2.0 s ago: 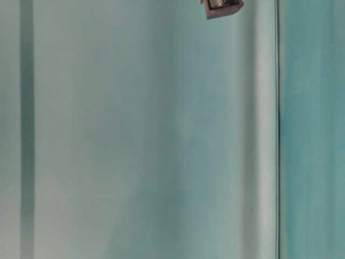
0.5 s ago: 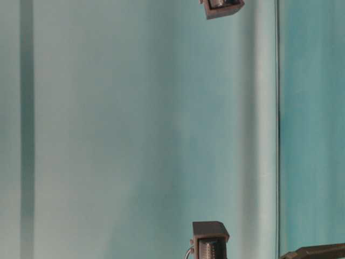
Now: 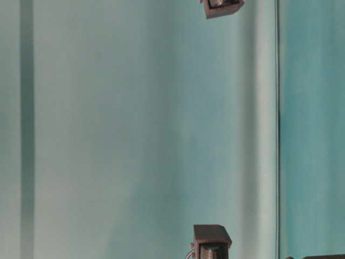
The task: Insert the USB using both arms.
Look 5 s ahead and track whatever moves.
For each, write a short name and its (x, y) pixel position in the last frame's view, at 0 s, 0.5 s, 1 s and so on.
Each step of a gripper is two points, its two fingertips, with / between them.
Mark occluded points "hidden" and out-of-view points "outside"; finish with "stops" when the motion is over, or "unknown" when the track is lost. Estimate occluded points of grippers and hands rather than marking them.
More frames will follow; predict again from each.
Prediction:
black USB plug with metal tip: hidden hidden hidden hidden (273, 4) (244, 4) (236, 6) (235, 10) (223, 24) (224, 41) (219, 51)
black USB socket on cable: hidden hidden hidden (283, 253) (228, 250) hidden hidden (220, 203) (225, 161) (212, 129) (211, 109)
left gripper: outside outside outside outside outside outside outside (204, 200)/(239, 201) (209, 160)/(242, 159) (197, 129)/(228, 126) (196, 110)/(227, 107)
right gripper: outside outside outside outside outside outside outside (226, 10)/(244, 2) (214, 26)/(233, 17) (215, 43)/(235, 34) (209, 53)/(230, 45)

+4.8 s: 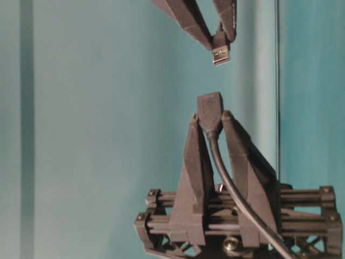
black USB plug with metal tip: (220, 47) (216, 56) (217, 62) (218, 64) (218, 63) (224, 56) (231, 50) (237, 45) (239, 41) (240, 40) (253, 51)
black USB socket on cable: (210, 114) (212, 101) (223, 97) (226, 95) (227, 92) (227, 89) (236, 81) (243, 72) (242, 64) (243, 62) (257, 76)
left gripper: (196, 115)/(226, 112) (197, 102)/(228, 99) (207, 98)/(239, 94) (211, 96)/(242, 92) (212, 92)/(243, 89) (212, 90)/(243, 87) (221, 81)/(251, 79) (229, 71)/(259, 70) (228, 61)/(257, 61) (229, 57)/(258, 57) (245, 71)/(270, 72)
right gripper: (211, 49)/(231, 41) (206, 58)/(227, 50) (208, 64)/(229, 55) (208, 65)/(229, 57) (209, 64)/(230, 56) (215, 58)/(236, 50) (221, 54)/(242, 46) (226, 50)/(247, 42) (228, 46)/(249, 38) (230, 46)/(251, 38) outside

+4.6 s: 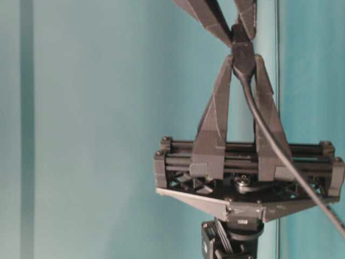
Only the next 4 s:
black USB plug with metal tip: (240, 39) (256, 54) (271, 69) (287, 84) hidden hidden hidden hidden hidden
black USB socket on cable: (243, 62) (260, 80) (276, 98) (293, 116) hidden hidden hidden hidden hidden
left gripper: (230, 57)/(258, 56) (249, 74)/(273, 76) (269, 91)/(288, 95) (288, 108)/(303, 115) outside outside outside (215, 173)/(223, 178) outside

